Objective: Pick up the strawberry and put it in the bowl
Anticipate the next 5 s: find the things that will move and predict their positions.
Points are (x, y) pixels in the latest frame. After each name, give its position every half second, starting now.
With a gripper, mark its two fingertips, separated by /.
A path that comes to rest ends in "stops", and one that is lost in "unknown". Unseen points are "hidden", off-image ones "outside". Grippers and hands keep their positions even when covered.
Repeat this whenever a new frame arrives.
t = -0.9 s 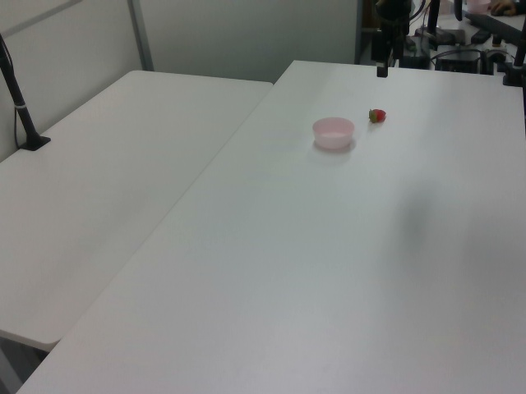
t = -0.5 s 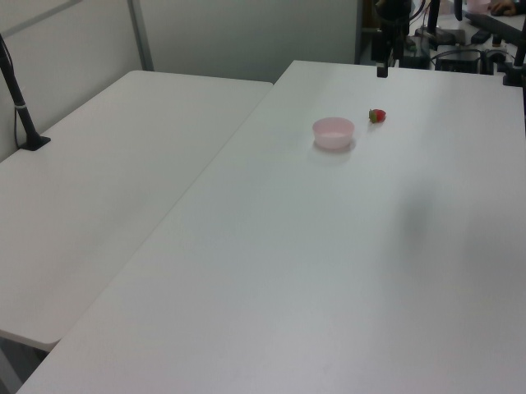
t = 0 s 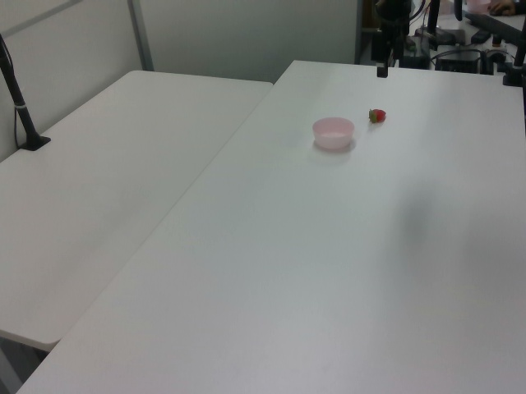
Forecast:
red strawberry: (377, 116) (377, 116) (377, 116) (377, 116) (377, 116) (377, 115) (368, 107) (347, 104) (338, 127) (338, 135) (339, 135)
gripper: (397, 60)/(383, 77) (395, 54)/(382, 70) (390, 69)/(383, 85) (384, 85)/(384, 101) (372, 98)/(383, 114) (373, 113)/(381, 122) (370, 104)/(375, 112) (344, 102)/(342, 110) (338, 113)/(335, 121) (339, 97)/(332, 114) (360, 77)/(350, 93)

